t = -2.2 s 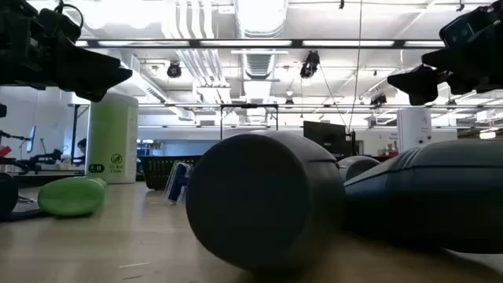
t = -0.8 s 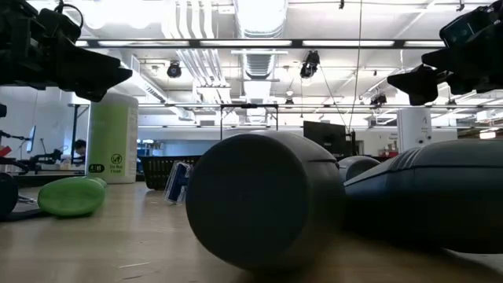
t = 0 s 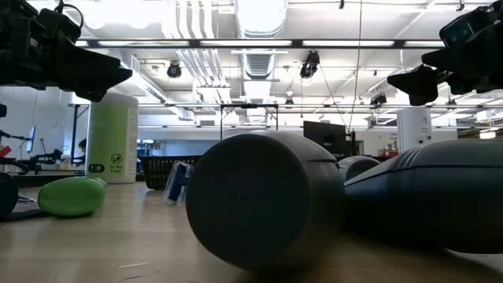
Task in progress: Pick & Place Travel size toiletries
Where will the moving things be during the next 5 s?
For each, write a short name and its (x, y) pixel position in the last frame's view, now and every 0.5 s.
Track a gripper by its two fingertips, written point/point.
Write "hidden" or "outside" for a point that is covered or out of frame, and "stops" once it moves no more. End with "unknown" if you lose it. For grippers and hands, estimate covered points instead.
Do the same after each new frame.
robot's right gripper: (420, 60)/(388, 80) (420, 60)/(388, 80) (419, 42)/(388, 72) (400, 26)/(386, 73) (395, 10)/(380, 55) (380, 15)/(379, 70) (464, 83)/(441, 118) outside/(464, 156) outside/(453, 179) outside/(460, 208) outside/(463, 207)

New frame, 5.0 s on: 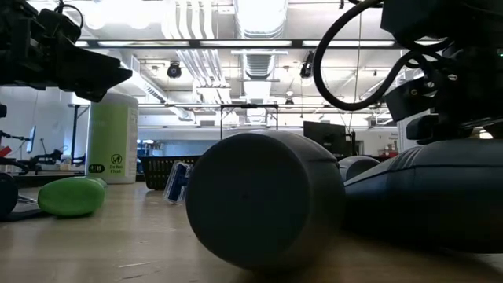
small dark gray bottle: hidden hidden hidden (398, 117) (389, 115) (373, 112) (369, 149) (365, 156) hidden hidden hidden
robot's right gripper: outside/(463, 207) outside/(468, 209) (477, 205)/(456, 200) (395, 145)/(412, 151) (365, 100)/(385, 111) (356, 119)/(375, 126) (356, 158)/(375, 161) (348, 164)/(369, 168) (346, 164)/(372, 169) (341, 146)/(371, 154) (343, 138)/(374, 150)

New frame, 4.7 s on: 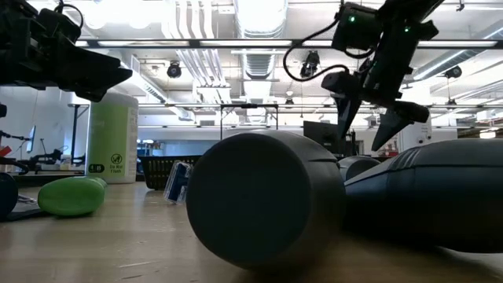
small dark gray bottle: (355, 181) (355, 181) (355, 181) (355, 181) (355, 181) (352, 180) (344, 181) (343, 181) (342, 181) (336, 181) (331, 181)
robot's right gripper: (340, 138)/(372, 149) (347, 136)/(379, 150) (356, 129)/(389, 147) (324, 101)/(357, 136) (344, 127)/(379, 154) (322, 128)/(354, 162) (333, 112)/(365, 156) (336, 107)/(372, 159) (325, 101)/(376, 158) (336, 106)/(391, 138) (311, 134)/(372, 168)

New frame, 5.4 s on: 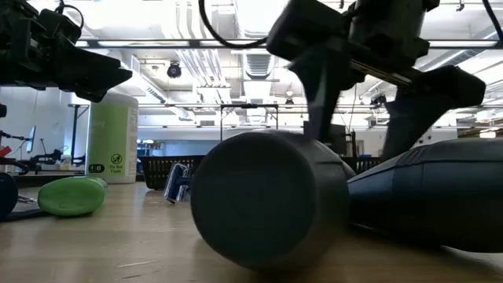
small dark gray bottle: (327, 182) (327, 182) (334, 182) (351, 182) (363, 182) (365, 182) (364, 182) (365, 182) (365, 182) (365, 176) (338, 110)
robot's right gripper: (323, 147)/(387, 166) (331, 147)/(398, 164) (308, 168)/(371, 184) (325, 194)/(388, 203) (350, 201)/(384, 203) (334, 200)/(385, 201) (343, 204)/(380, 203) (356, 206)/(383, 204) (350, 198)/(375, 198) (346, 191)/(373, 193) (319, 121)/(348, 130)

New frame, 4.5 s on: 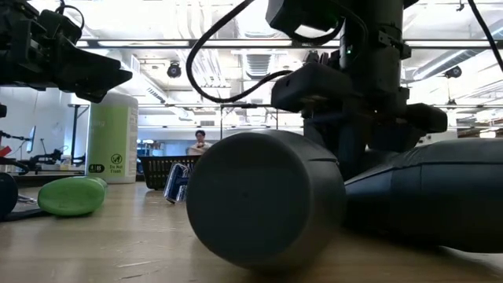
small dark gray bottle: (365, 176) (338, 110) (354, 117) (366, 123) hidden hidden hidden hidden hidden hidden hidden
dark gray tapered bottle: (442, 195) (442, 195) (442, 195) (442, 195) (442, 195) (442, 195) (442, 195) (442, 195) (441, 194) (438, 193) (431, 191)
robot's right gripper: (346, 191)/(373, 193) (319, 121)/(348, 130) (332, 106)/(357, 111) (360, 142)/(379, 143) (362, 162)/(385, 164) (347, 145)/(376, 147) (341, 124)/(375, 133) (372, 113)/(437, 143) (391, 165)/(486, 187) (401, 223)/(475, 218) (392, 224)/(431, 220)

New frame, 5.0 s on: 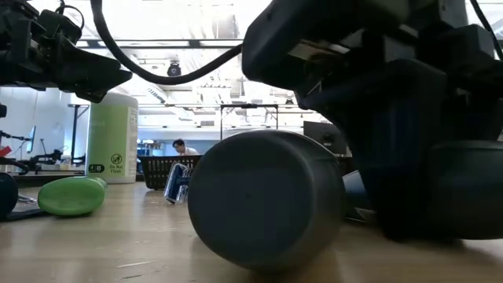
dark gray tapered bottle: (431, 191) (395, 118) (370, 65) (380, 97) (369, 129) (363, 140) (357, 150) (357, 153) stops
robot's right gripper: (392, 224)/(431, 220) (339, 112)/(379, 119) (353, 82)/(379, 85) (360, 112)/(384, 117) (352, 137)/(373, 141) (340, 149)/(362, 154) (339, 153)/(371, 157) (328, 122)/(365, 130) (298, 86)/(370, 115) (214, 130)/(373, 175) (202, 162)/(370, 198)

